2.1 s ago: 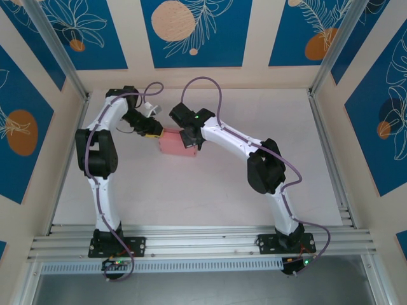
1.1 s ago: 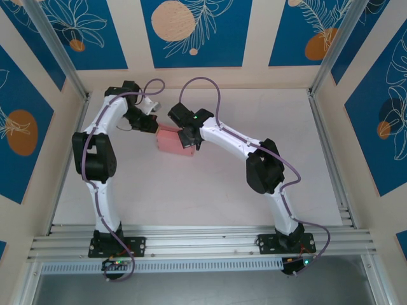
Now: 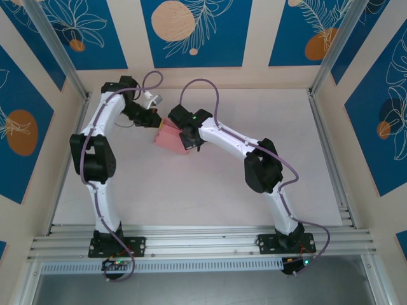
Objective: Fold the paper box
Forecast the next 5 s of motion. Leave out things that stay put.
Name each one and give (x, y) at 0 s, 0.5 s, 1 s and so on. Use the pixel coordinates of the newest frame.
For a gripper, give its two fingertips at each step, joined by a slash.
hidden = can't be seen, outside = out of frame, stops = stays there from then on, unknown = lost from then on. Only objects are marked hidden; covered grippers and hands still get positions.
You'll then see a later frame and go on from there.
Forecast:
pink paper box: (174, 137) (177, 138) (180, 140) stops
robot's right gripper: (195, 141)/(196, 141) (195, 141)/(198, 140) (188, 142)/(199, 138) (186, 139)/(201, 133) stops

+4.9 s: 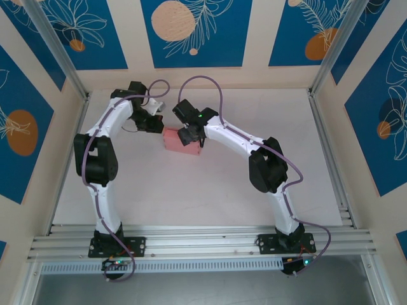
robot's left gripper: (163, 133)/(163, 133) (163, 135)/(163, 135) (163, 134)/(164, 135) (159, 121)/(164, 122) (160, 120)/(167, 122) (161, 126)/(165, 127) (163, 128)/(164, 128) stops
robot's right gripper: (186, 139)/(199, 132) (188, 141)/(203, 134) (194, 140)/(207, 135) (196, 140)/(208, 135) (201, 136)/(209, 134) (201, 137)/(205, 135) (202, 137)/(205, 136) (201, 134)/(206, 133) (201, 133)/(208, 131) (201, 134)/(202, 133) (198, 134)/(198, 134)

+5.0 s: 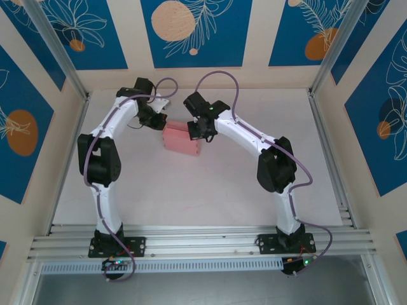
pink paper box: (181, 138) (181, 137) (182, 136) (184, 135) (185, 134) (183, 135) (181, 136) (183, 133) (184, 131) stops
robot's left gripper: (164, 128)/(164, 128) (165, 128)/(165, 128) (164, 127)/(164, 127) (164, 127)/(164, 127) (165, 128)/(165, 128) (160, 127)/(170, 130) (162, 132)/(171, 134) (163, 135)/(171, 137) (167, 124)/(172, 125) stops

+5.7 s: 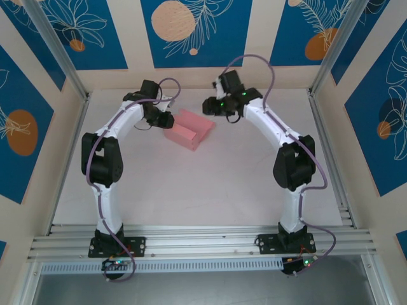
pink paper box: (188, 129) (188, 129) (188, 129) (188, 129) (188, 129) (184, 129) (177, 130) (174, 134) (177, 143) (179, 149) (180, 147)
robot's left gripper: (169, 125)/(172, 126) (169, 125)/(172, 126) (169, 125)/(172, 126) (169, 126)/(172, 126) (169, 126)/(172, 126) (168, 127)/(172, 128) (170, 138)/(173, 138) (159, 143)/(169, 145) (143, 146)/(156, 155) (145, 137)/(152, 145) (147, 139)/(153, 148)
robot's right gripper: (206, 110)/(216, 111) (214, 120)/(222, 123) (206, 124)/(213, 127) (211, 122)/(219, 124) (210, 126)/(217, 129) (206, 122)/(207, 122) (191, 116)/(192, 116) (197, 133)/(198, 133) (196, 130)/(201, 128) (205, 137)/(217, 131) (201, 159)/(214, 150)

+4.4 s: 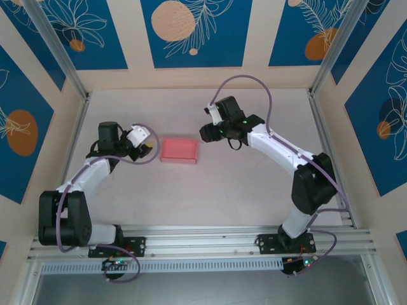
pink paper box: (179, 150) (180, 147) (180, 147) (180, 145) (184, 143) (187, 140) (187, 136) (188, 134) (188, 134) (187, 132) (187, 144)
robot's left gripper: (144, 136)/(151, 144) (148, 137)/(154, 146) (146, 140)/(152, 149) (149, 134)/(155, 144) (162, 122)/(166, 130) (170, 124)/(170, 125) (173, 125)/(174, 125) (175, 123)/(175, 123) (175, 125)/(175, 125) (173, 129)/(173, 129) (172, 143)/(180, 144)
robot's right gripper: (203, 133)/(213, 129) (201, 151)/(214, 143) (195, 160)/(209, 146) (196, 138)/(206, 131) (197, 135)/(206, 130) (200, 138)/(208, 133) (204, 133)/(207, 132) (205, 130)/(206, 130) (204, 129)/(205, 129) (202, 128)/(202, 128) (202, 137)/(203, 137)

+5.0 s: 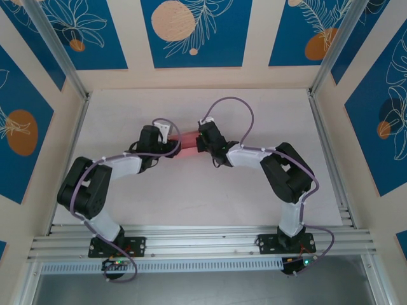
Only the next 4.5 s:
pink paper box: (187, 144) (184, 147) (181, 151) (179, 152) (177, 154) (173, 167) stops
robot's left gripper: (172, 143)/(180, 144) (166, 153)/(183, 157) (154, 156)/(173, 158) (155, 124)/(170, 126) (172, 138)/(178, 139) (172, 145)/(178, 146) (170, 140)/(175, 140) (167, 143)/(173, 144) (168, 157)/(172, 157) (169, 165)/(173, 166)
robot's right gripper: (203, 137)/(203, 136) (197, 141)/(198, 141) (197, 143)/(198, 142) (197, 144)/(197, 144) (195, 150)/(198, 148) (192, 166)/(206, 157) (193, 169)/(207, 159) (182, 171)/(200, 157) (193, 162)/(214, 153) (206, 163)/(218, 162)

